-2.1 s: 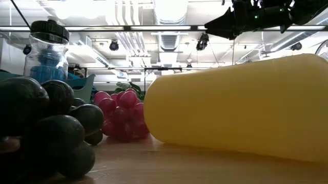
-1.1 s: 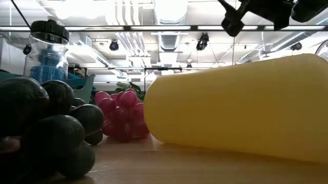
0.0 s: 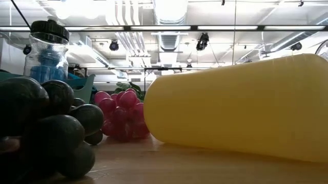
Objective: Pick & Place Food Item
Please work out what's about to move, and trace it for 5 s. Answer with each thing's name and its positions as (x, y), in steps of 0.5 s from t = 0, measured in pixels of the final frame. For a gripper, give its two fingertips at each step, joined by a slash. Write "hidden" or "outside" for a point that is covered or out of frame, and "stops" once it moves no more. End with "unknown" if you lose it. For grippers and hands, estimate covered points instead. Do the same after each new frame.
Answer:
yellow bottle with strap: (251, 108) (251, 108) (251, 108) (251, 108) (251, 108) (251, 108) (251, 108) (251, 108) (255, 109) (264, 107) (279, 95)

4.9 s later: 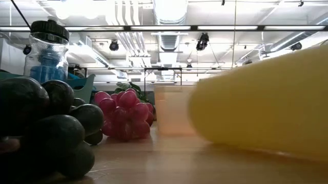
yellow bottle with strap: (274, 103) (300, 64) (194, 3) hidden hidden hidden hidden hidden hidden hidden hidden

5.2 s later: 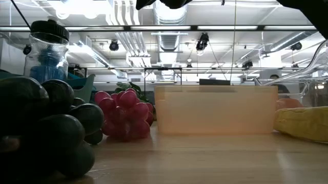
yellow bottle with strap: hidden hidden hidden hidden (1, 74) (1, 62) (1, 53) (1, 59) (2, 64) (1, 65) (2, 67)

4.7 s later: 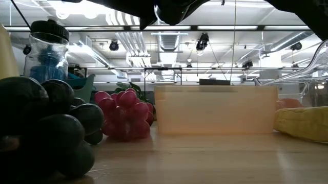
yellow bottle with strap: (2, 65) (2, 67) (7, 64) (11, 60) (45, 65) (55, 57) (30, 45) (34, 40) (48, 37) (61, 34) (78, 57)

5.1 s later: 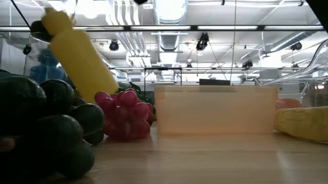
yellow bottle with strap: (81, 62) (59, 66) (82, 70) (104, 73) (123, 75) (129, 76) (132, 77) (132, 77) (133, 78) stops
robot's right gripper: outside outside (135, 27)/(135, 27) (136, 21)/(136, 21) (139, 16)/(139, 16) (147, 15)/(147, 15) (157, 22)/(157, 22) (157, 22)/(157, 22) (157, 21)/(157, 21) (157, 20)/(157, 20) (158, 23)/(158, 23)

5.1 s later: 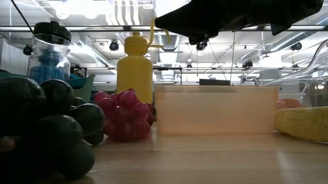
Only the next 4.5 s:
robot's right gripper: (158, 22)/(157, 22) (159, 14)/(159, 21) (210, 6)/(205, 16) outside/(239, 4) outside/(244, 1) stops

